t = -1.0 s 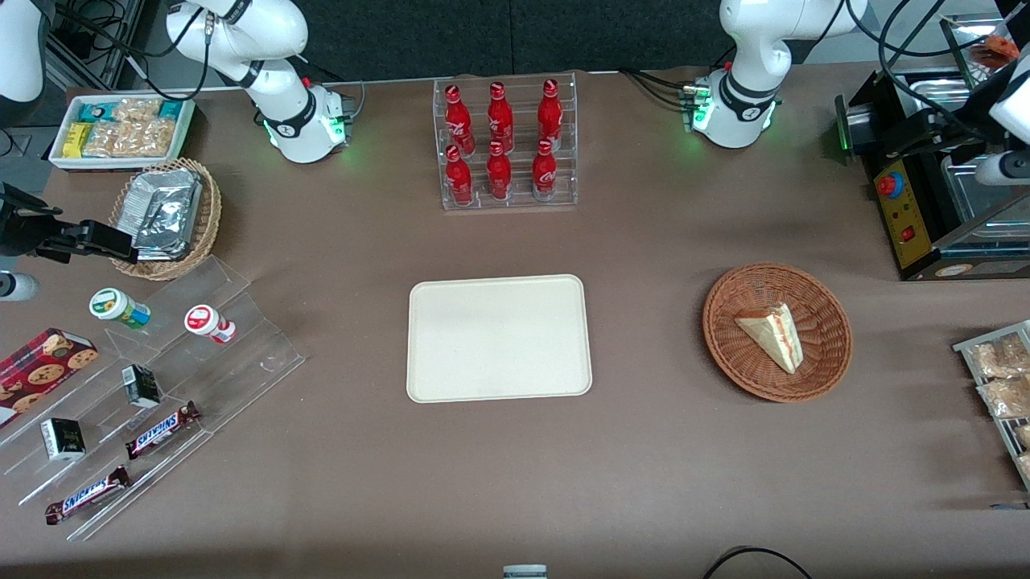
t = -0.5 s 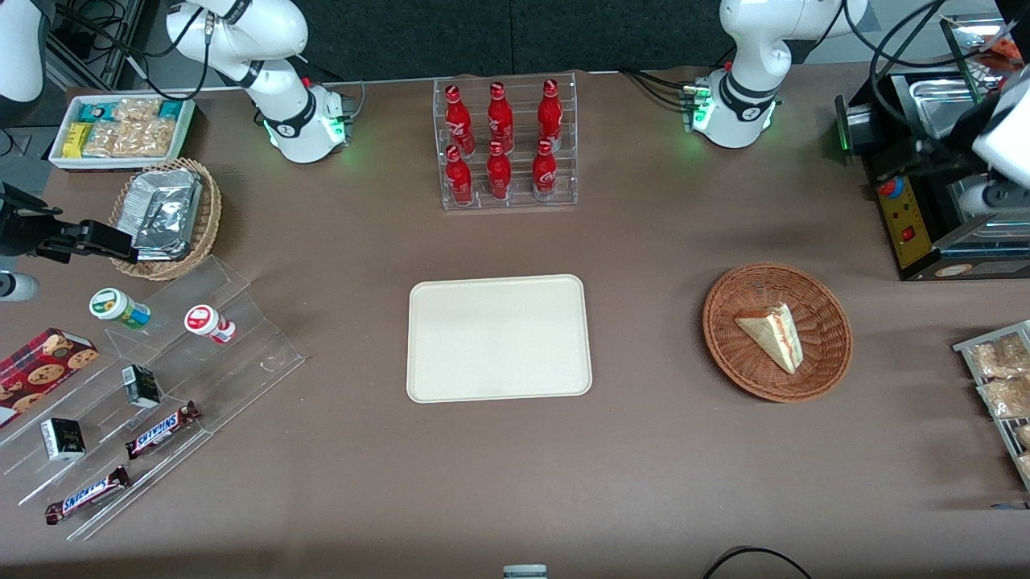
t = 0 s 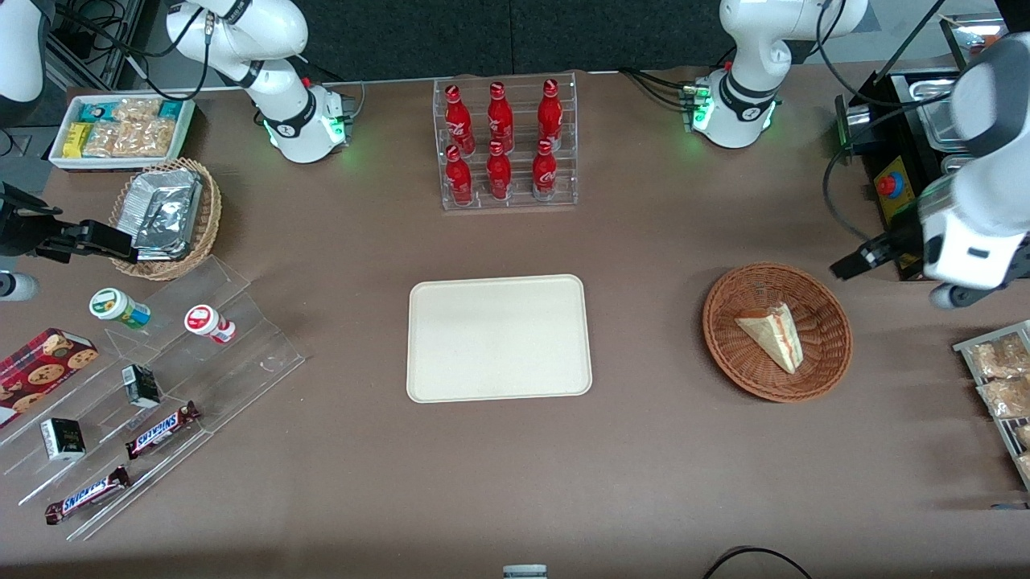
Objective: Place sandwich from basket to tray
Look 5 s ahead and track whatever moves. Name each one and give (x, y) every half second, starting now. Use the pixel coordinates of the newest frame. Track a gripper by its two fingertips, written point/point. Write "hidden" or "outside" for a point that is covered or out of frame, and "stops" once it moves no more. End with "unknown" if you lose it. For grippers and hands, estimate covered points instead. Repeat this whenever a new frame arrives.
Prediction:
triangular sandwich: (774, 335) (774, 335) (774, 335) (774, 335) (774, 335) (775, 334) (779, 330) (782, 327) (738, 329) (651, 336) (563, 343)
gripper: (837, 271)/(884, 244) (793, 311)/(823, 277) (774, 315)/(802, 283) (764, 320)/(792, 289) (757, 327)/(784, 297) (759, 324)/(776, 304) (767, 321)/(772, 315) (779, 309)/(784, 303) (737, 296)/(745, 290) (622, 294)/(631, 290) (546, 314)/(554, 311)

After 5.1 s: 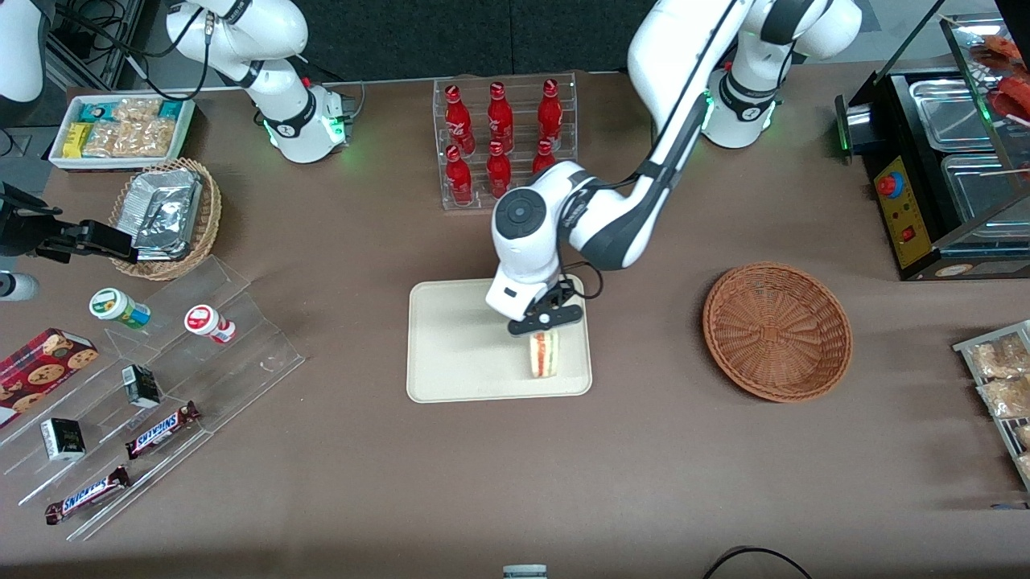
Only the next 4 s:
triangular sandwich: (544, 344) (522, 341) stops
gripper: (537, 315)/(546, 313) (518, 316)/(527, 314) (513, 320)/(526, 316) (499, 322)/(541, 310) (561, 312)/(610, 289) (664, 272)/(719, 244) (801, 242)/(864, 221) (873, 205)/(939, 196) (898, 186)/(964, 180)

